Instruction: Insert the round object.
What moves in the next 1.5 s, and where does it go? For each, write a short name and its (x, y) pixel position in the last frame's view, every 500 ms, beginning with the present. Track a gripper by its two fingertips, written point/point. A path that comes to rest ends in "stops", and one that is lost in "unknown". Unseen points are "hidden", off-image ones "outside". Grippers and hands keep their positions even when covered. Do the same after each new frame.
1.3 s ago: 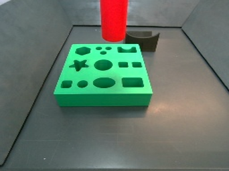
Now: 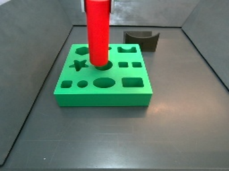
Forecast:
red cylinder: (98, 31) (101, 38) (102, 44) (103, 49)
robot gripper: (84, 12)/(112, 13) (88, 21)/(114, 22) (89, 27)/(114, 27) (90, 33)/(114, 32)

